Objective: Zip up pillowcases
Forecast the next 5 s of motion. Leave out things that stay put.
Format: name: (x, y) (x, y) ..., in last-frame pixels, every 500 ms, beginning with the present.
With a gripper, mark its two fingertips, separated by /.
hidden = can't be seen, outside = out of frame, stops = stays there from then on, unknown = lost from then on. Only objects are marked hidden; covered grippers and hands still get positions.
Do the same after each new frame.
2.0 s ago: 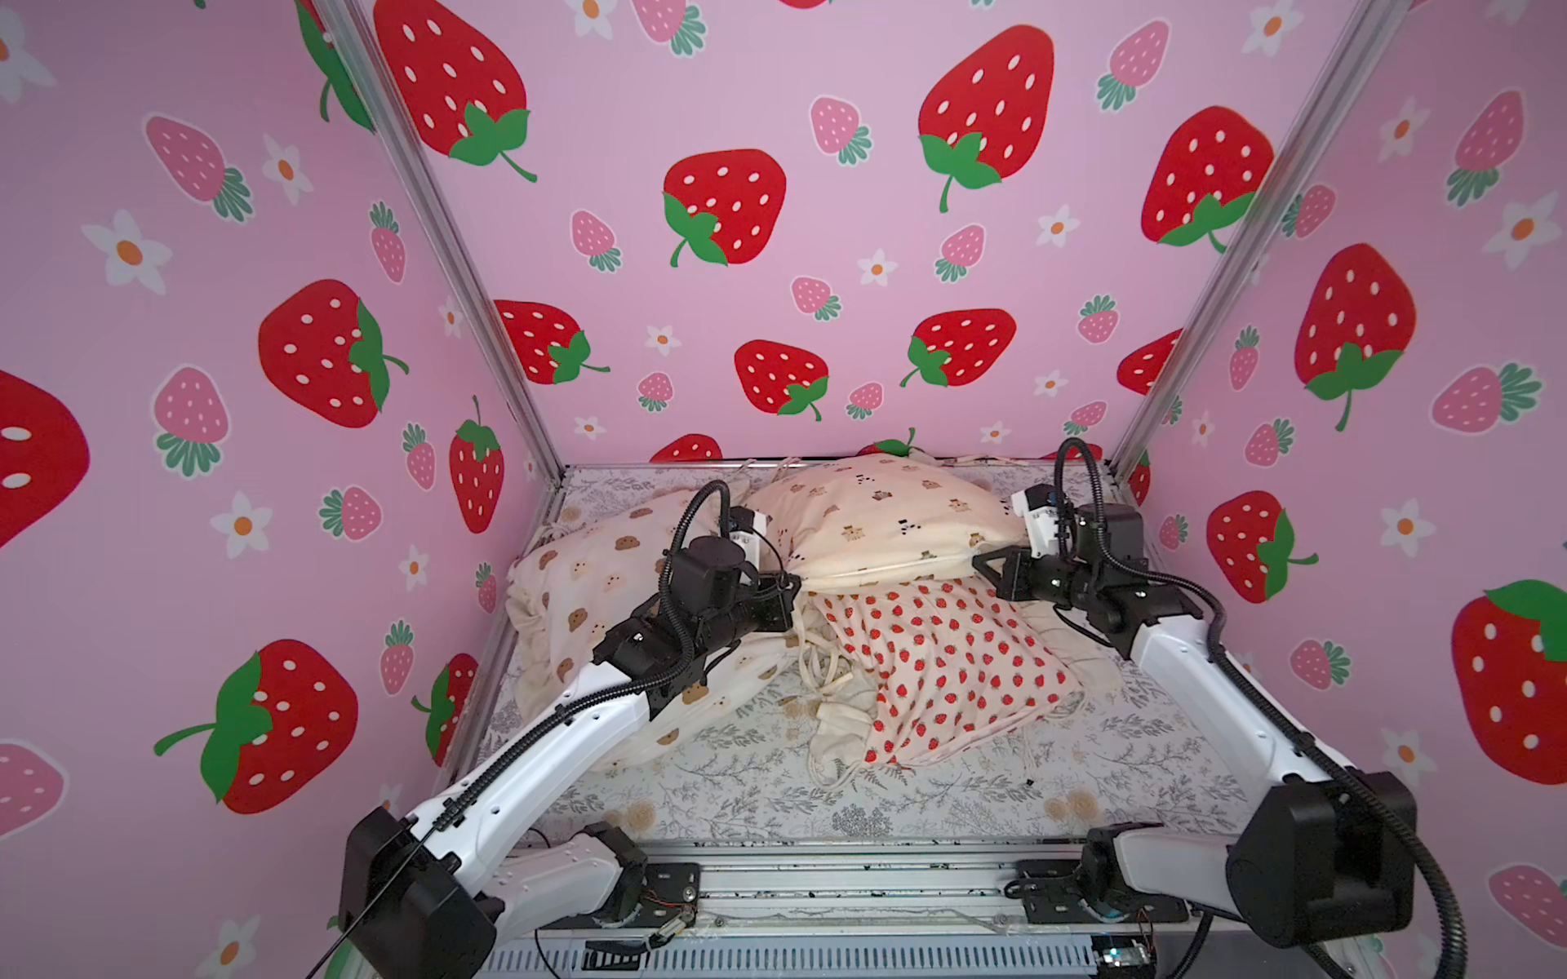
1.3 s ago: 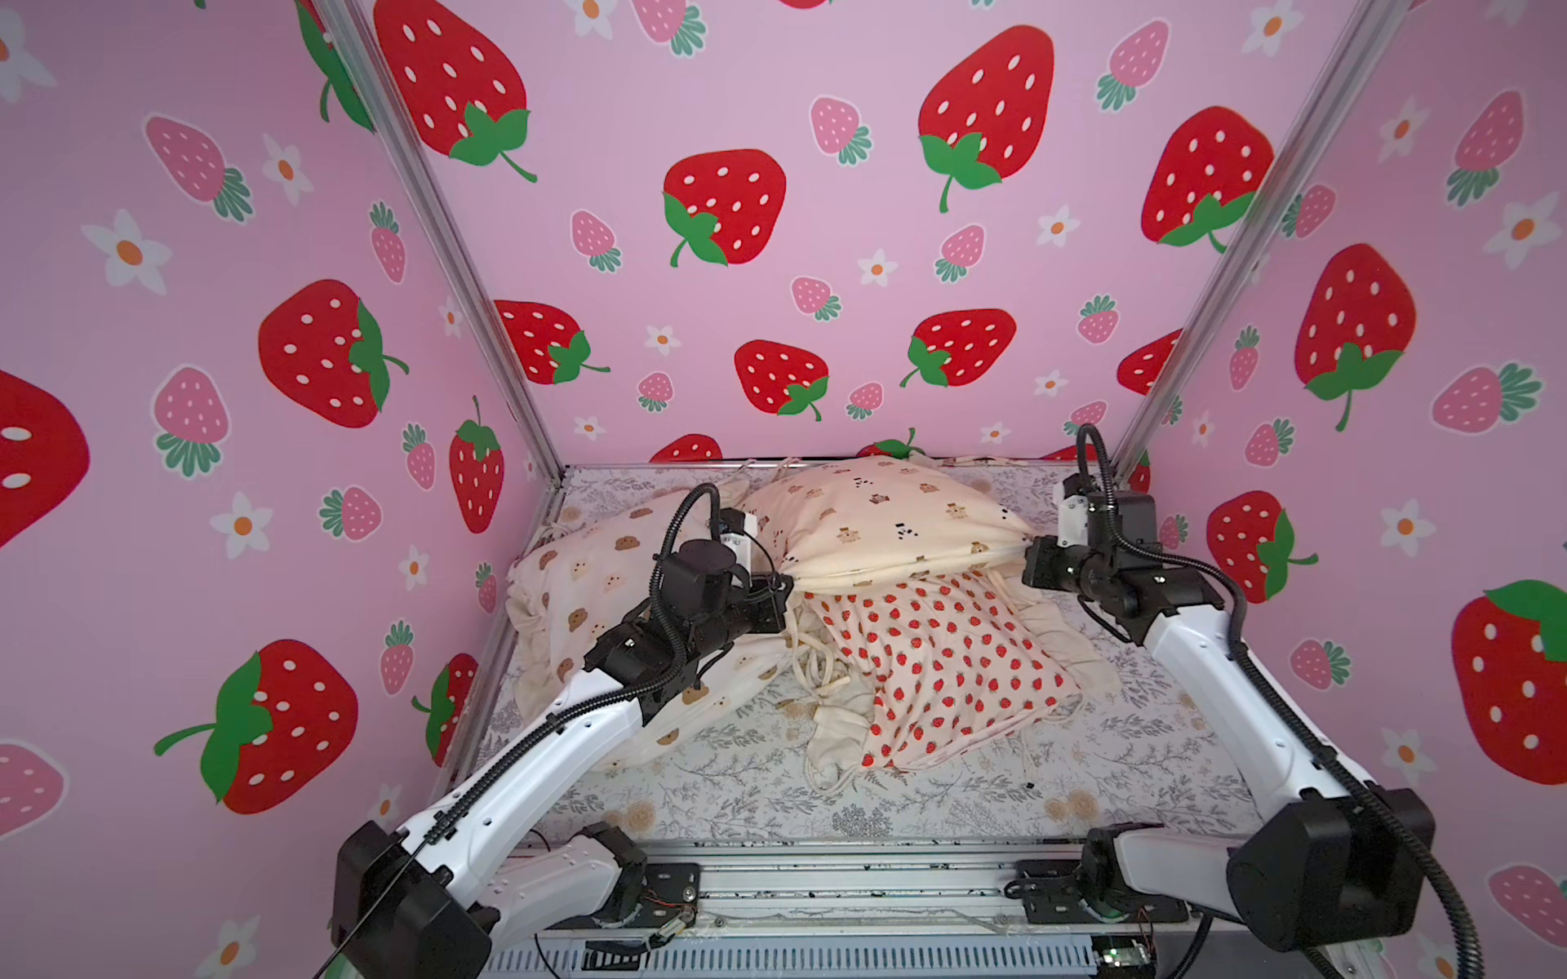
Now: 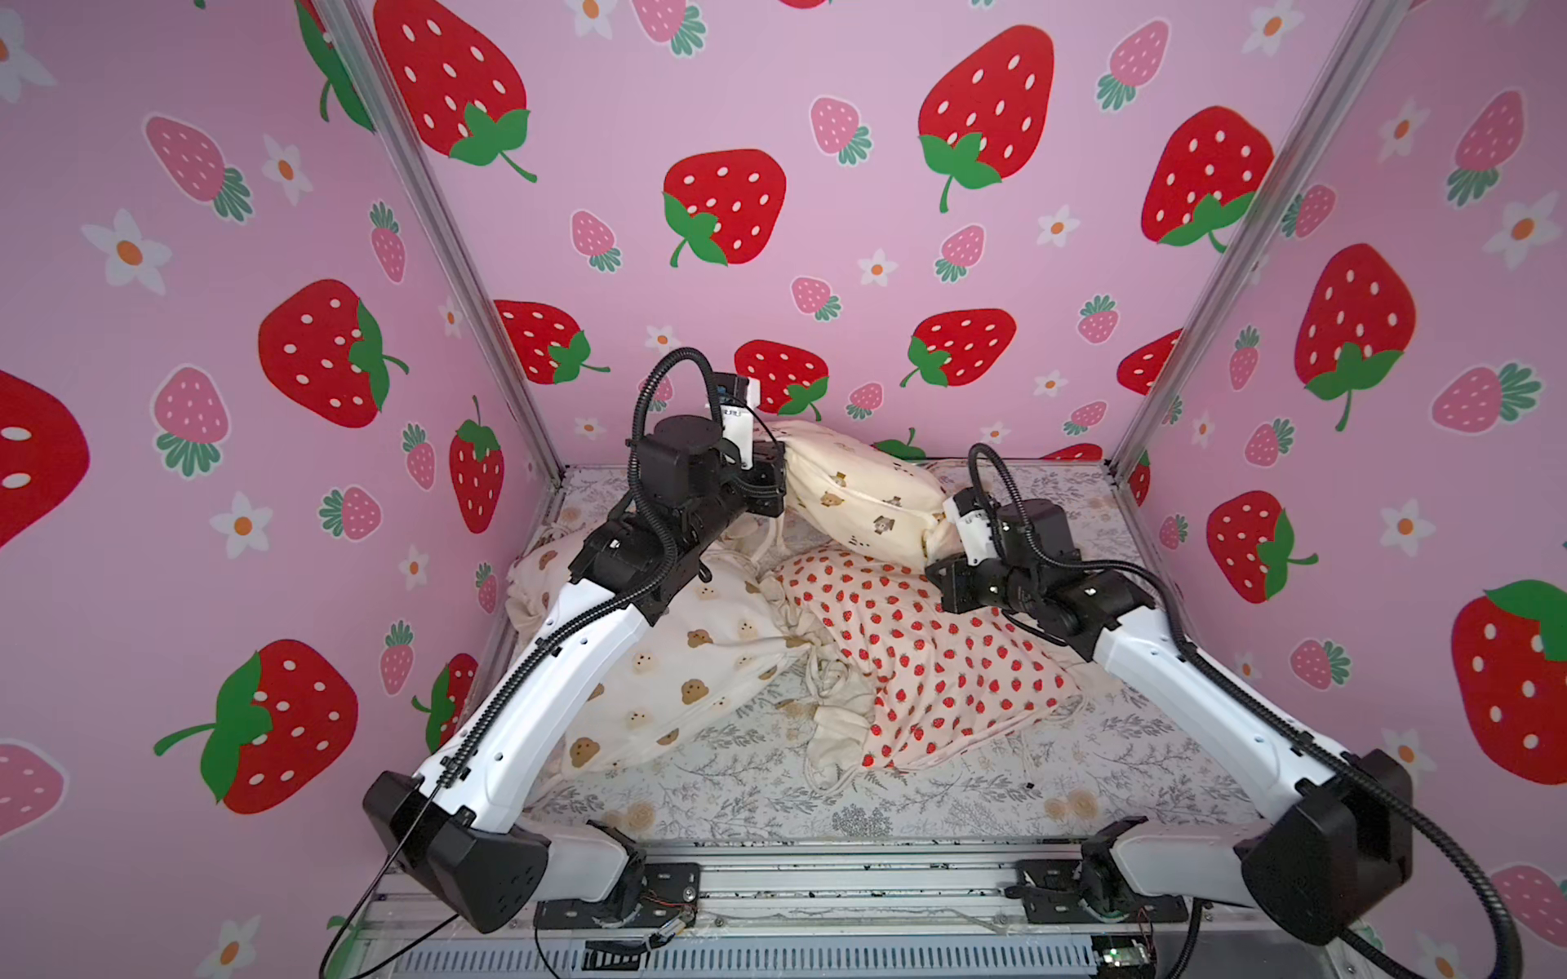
cream animal-print pillow: (850, 494) (693, 531) (705, 546) (708, 574) (705, 573) (699, 569) (697, 561) (695, 553) (704, 565) stops
robot's left gripper: (777, 445)/(781, 446) (616, 556)/(620, 555) (612, 563)/(649, 553) (613, 568)/(663, 557) (798, 612)/(844, 621) (872, 681)/(909, 688) (877, 690)/(908, 695) (860, 661)/(890, 664) (851, 681)/(891, 689) (846, 739)/(884, 752) (860, 740)/(882, 745)
robot's right gripper: (925, 574)/(925, 574) (813, 546)/(818, 544) (847, 551)/(886, 541) (888, 598)/(941, 589) (991, 627)/(1053, 640) (1013, 664)/(1068, 688) (1000, 661)/(1036, 678) (984, 646)/(1009, 657) (986, 646)/(1025, 658) (950, 701)/(988, 703) (940, 720)/(975, 722)

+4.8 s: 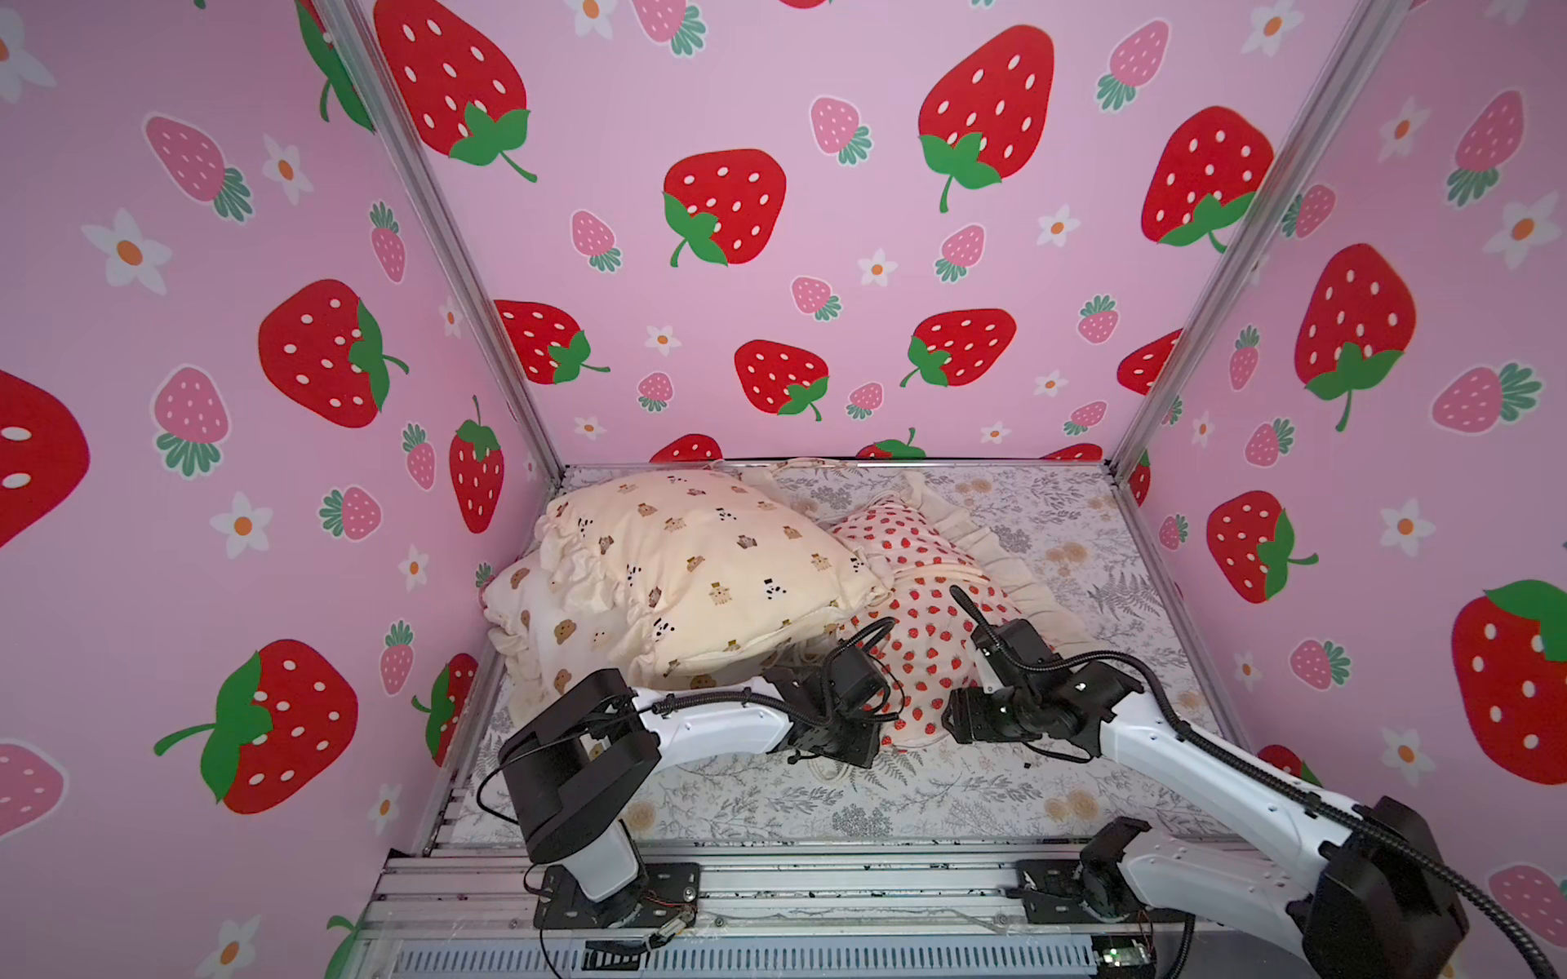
robot's left gripper: (848, 741)/(878, 749) (877, 733)/(885, 734) (890, 731)/(892, 731) (903, 731)/(905, 731) (909, 727)/(910, 727) (907, 732)/(908, 732) (907, 732)/(909, 732) (908, 731)/(909, 731) (906, 728)/(908, 728) (896, 727)/(897, 727) (878, 713)/(879, 713)
robot's right gripper: (944, 720)/(980, 723) (942, 724)/(973, 726) (926, 742)/(946, 741) (919, 754)/(935, 754) (919, 759)/(932, 758) (921, 754)/(932, 753) (919, 748)/(927, 747) (922, 744)/(923, 744) (924, 739)/(924, 739) (940, 738)/(940, 738) (958, 733)/(958, 733)

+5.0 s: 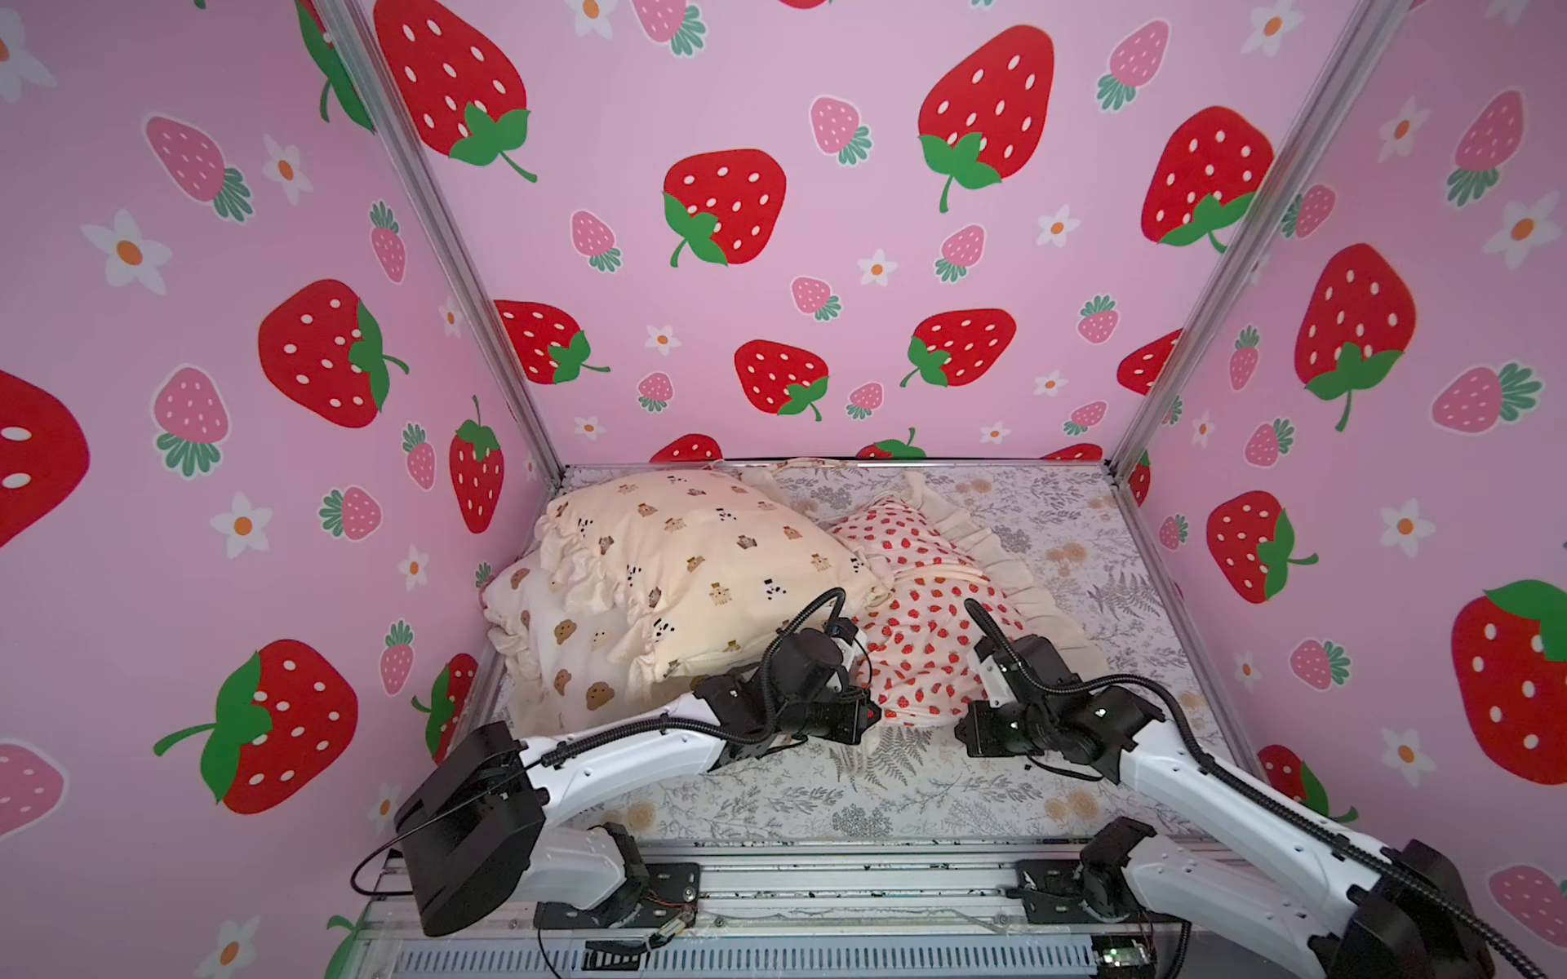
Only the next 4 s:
robot's left gripper: (878, 713)/(879, 713) (855, 708)/(857, 709) (841, 697)/(843, 697) (830, 697)/(832, 697) (841, 706)/(845, 706) (804, 669)/(851, 679) (579, 579)/(647, 552) (573, 644)/(633, 625) (601, 615)/(659, 602)
robot's right gripper: (958, 733)/(958, 733) (977, 723)/(977, 723) (997, 706)/(997, 706) (1029, 692)/(1029, 692) (1042, 679)/(1042, 679) (1059, 637)/(1094, 655) (1081, 586)/(1143, 614) (1078, 618)/(1137, 639) (1048, 613)/(1107, 622)

